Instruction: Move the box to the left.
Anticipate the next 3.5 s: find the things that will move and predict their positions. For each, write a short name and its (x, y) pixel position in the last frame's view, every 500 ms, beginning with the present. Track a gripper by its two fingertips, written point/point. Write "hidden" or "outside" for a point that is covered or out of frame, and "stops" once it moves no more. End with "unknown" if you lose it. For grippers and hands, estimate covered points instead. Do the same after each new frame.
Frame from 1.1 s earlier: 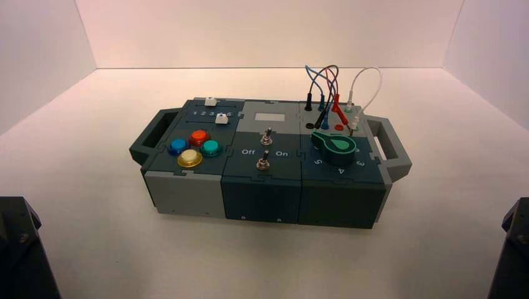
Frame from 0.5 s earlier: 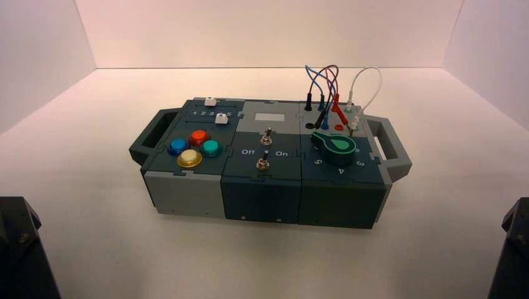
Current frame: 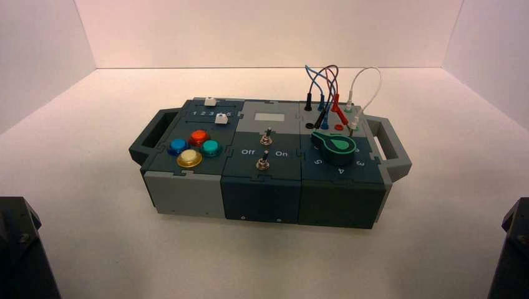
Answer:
control box with buttons and wires: (269, 160) (269, 160) (269, 160) (269, 160) (238, 161) (207, 161) (163, 164) (153, 165)
robot's right gripper: outside (482, 42)/(482, 42) (427, 95)/(427, 95) (416, 130)/(417, 130) (394, 141)/(394, 141) (348, 140)/(348, 140) (297, 143)/(297, 143) (309, 133)/(309, 133)

